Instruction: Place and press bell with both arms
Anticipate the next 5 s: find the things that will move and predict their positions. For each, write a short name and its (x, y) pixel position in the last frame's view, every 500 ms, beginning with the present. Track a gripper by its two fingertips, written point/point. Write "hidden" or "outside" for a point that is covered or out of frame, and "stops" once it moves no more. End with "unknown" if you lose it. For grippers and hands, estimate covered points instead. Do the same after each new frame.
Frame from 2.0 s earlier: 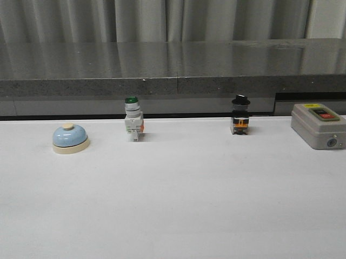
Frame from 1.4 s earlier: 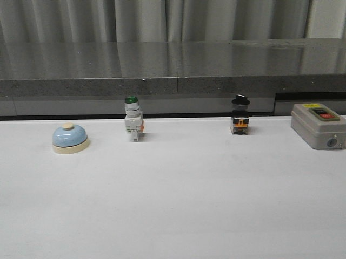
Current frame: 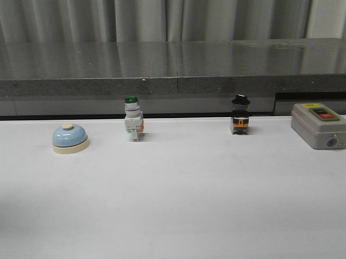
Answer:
blue bell with cream base: (70, 139) (70, 139) (70, 139) (70, 139) (70, 133) (83, 115) (139, 134) (167, 163) (165, 172) stops
robot's left gripper: outside outside/(34, 69) (49, 116)/(82, 118) (53, 145)/(85, 147) (60, 141)/(82, 143) (69, 108)/(92, 108) (134, 136)/(158, 141) (157, 160)/(185, 170) (161, 137)/(182, 143) (100, 61)/(100, 61) (4, 53)/(4, 53)

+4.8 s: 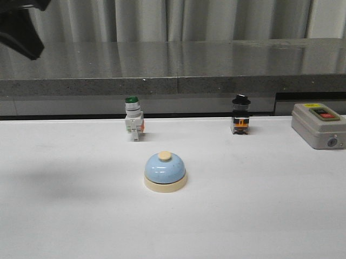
robot's left gripper: (40, 54)/(40, 54) outside outside outside stops

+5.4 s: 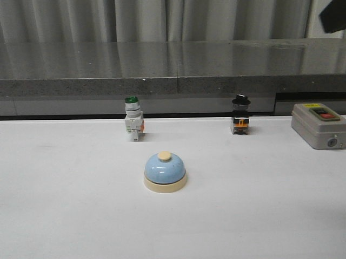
robot's right gripper: (334, 23)/(334, 23) (225, 69)/(225, 69) (173, 120)/(173, 120) (168, 146)/(168, 146) (167, 150)/(167, 150) (210, 102)/(210, 102) (314, 96)/(314, 96) outside outside stops

